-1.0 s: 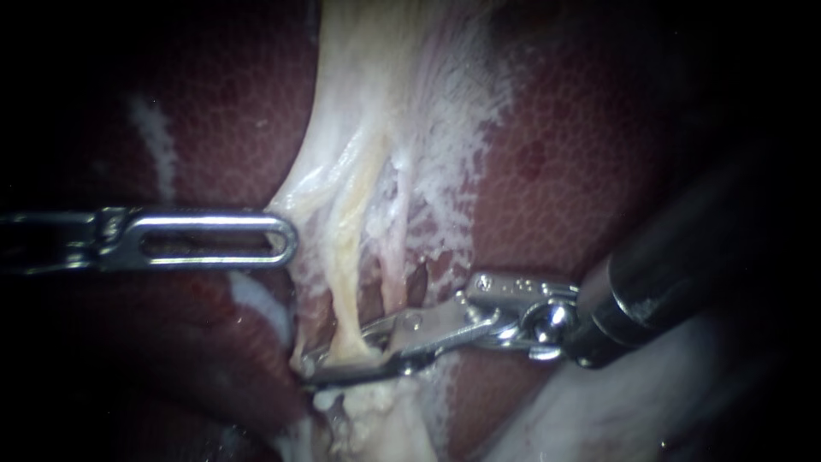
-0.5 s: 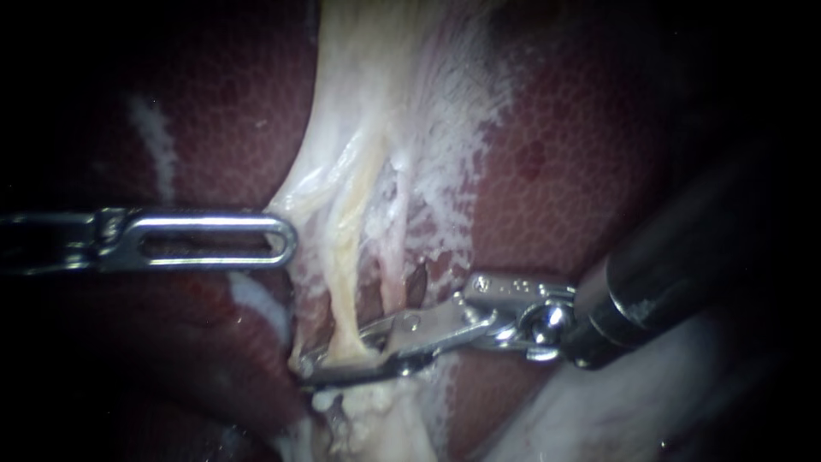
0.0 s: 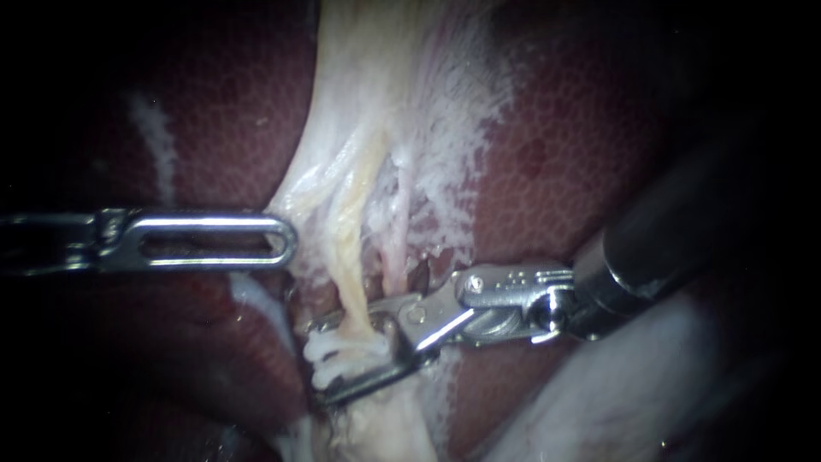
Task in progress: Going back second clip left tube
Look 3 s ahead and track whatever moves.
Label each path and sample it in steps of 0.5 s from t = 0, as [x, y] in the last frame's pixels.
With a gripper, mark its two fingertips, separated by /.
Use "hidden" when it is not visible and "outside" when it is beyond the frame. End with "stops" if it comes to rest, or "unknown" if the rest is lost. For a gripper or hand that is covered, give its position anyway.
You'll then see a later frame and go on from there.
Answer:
white surgical clip: [346, 345] [350, 345] [353, 347] [354, 347] [355, 346] [362, 346] [368, 345]
left gripper: [296, 240]/[286, 244] [296, 240]/[286, 244] [296, 242]/[286, 245] [296, 244]/[286, 246] [299, 246]/[289, 248] [323, 254]/[311, 257] [345, 257]/[333, 261]
right gripper: [312, 327]/[318, 402] [328, 313]/[323, 391] [386, 293]/[390, 378] [456, 253]/[469, 342] [496, 222]/[511, 314] stops

